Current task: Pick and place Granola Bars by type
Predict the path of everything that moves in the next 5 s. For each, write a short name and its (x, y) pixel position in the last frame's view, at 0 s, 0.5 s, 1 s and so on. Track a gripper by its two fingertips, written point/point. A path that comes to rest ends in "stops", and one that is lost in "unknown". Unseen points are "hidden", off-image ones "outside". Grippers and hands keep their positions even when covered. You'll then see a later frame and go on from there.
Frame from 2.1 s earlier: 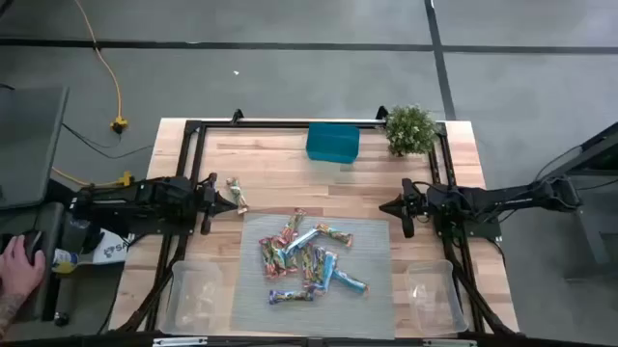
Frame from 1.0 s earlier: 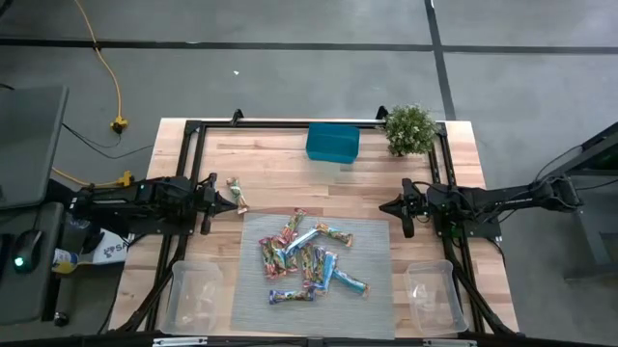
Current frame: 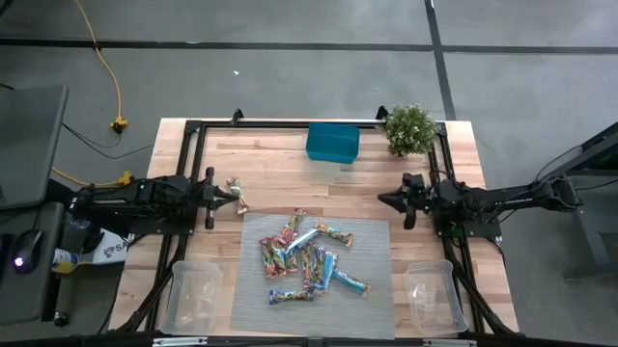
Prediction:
robot's left gripper: (239, 198)/(239, 198) (240, 196)/(240, 197) (240, 193)/(240, 193) (234, 168)/(234, 168) (226, 145)/(230, 151) (222, 165)/(234, 174) (222, 174)/(237, 179) (229, 179)/(244, 181) (227, 181)/(243, 179) (229, 197)/(244, 194) (231, 196)/(243, 195)

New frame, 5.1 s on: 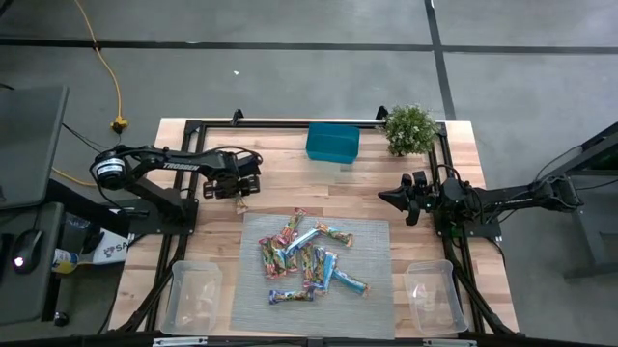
green and tan granola bar: (238, 195) (237, 193) (235, 188) (225, 195) (209, 225) (197, 256) hidden hidden hidden hidden (198, 280)
robot's left gripper: (232, 196)/(243, 195) (236, 196)/(241, 196) (245, 188)/(247, 190) (223, 192)/(225, 193) (213, 229)/(213, 232) (190, 272)/(189, 275) (197, 278)/(195, 282) (198, 273)/(194, 283) (202, 268)/(196, 282) (263, 229)/(258, 244) (291, 248)/(279, 251)

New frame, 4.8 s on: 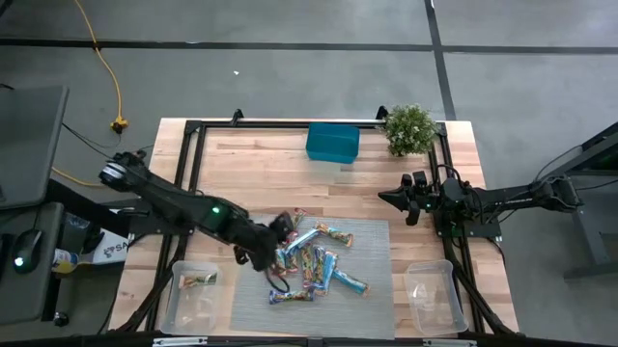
light blue and silver granola bar: (278, 256) hidden hidden hidden hidden (273, 256) (269, 256) (251, 264) (213, 279) (198, 286) hidden
robot's left gripper: (290, 240)/(279, 247) (287, 260)/(277, 260) (287, 251)/(278, 251) (285, 246)/(269, 248) (284, 247)/(272, 248) (275, 249)/(273, 249) (271, 251)/(269, 252) (244, 267)/(242, 269) (203, 281)/(202, 284) (177, 289)/(177, 291) (181, 289)/(181, 290)

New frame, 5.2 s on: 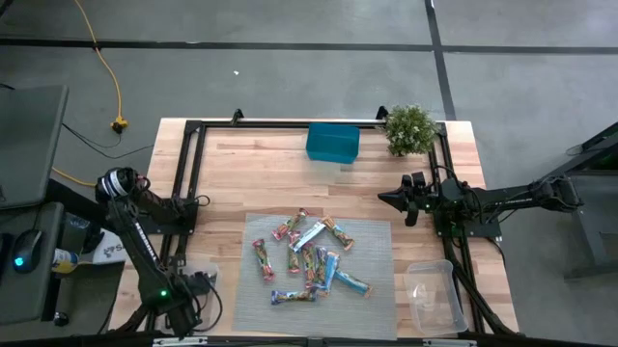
robot's left gripper: (179, 291)/(179, 293) (184, 287)/(182, 301) (206, 265)/(205, 282) (247, 238)/(245, 254) (274, 209)/(276, 225) (319, 208)/(316, 223) (337, 215)/(329, 226) (341, 220)/(331, 228) (344, 226)/(333, 233) (345, 227)/(335, 235) (344, 221)/(334, 230)

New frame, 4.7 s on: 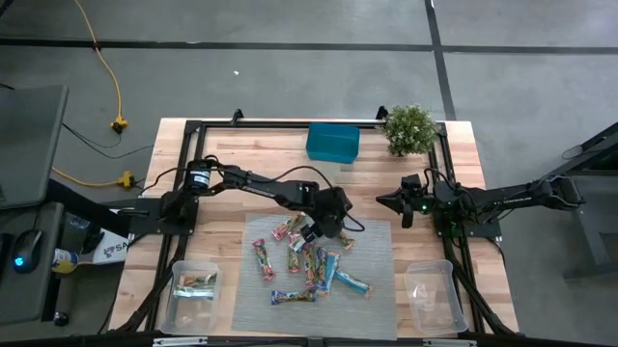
teal and orange granola bar: (339, 233) (338, 233) (338, 232) (342, 230) (350, 224) (344, 214) (318, 199) (277, 236) (227, 275) (205, 293) (193, 304)
robot's left gripper: (345, 225)/(335, 233) (343, 222)/(334, 230) (344, 221)/(334, 229) (343, 223)/(334, 230) (340, 225)/(336, 228) (359, 203)/(358, 205) (316, 191)/(315, 193) (278, 218)/(278, 220) (224, 275)/(225, 278) (178, 294)/(179, 296) (188, 305)/(188, 308)

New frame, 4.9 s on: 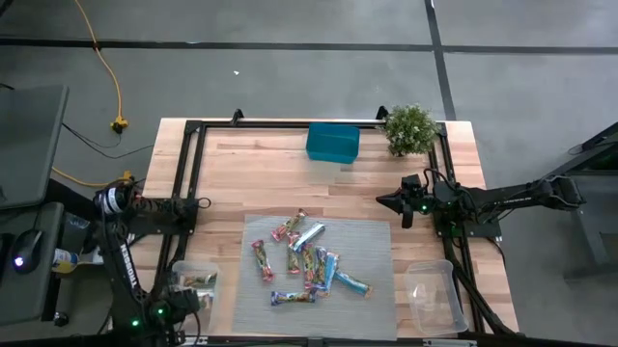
robot's left gripper: (184, 305)/(184, 307) (194, 303)/(193, 310) (183, 299)/(180, 317) (232, 267)/(230, 286) (321, 245)/(313, 261) (356, 246)/(345, 260) (363, 263)/(349, 272) (361, 274)/(349, 283) stops

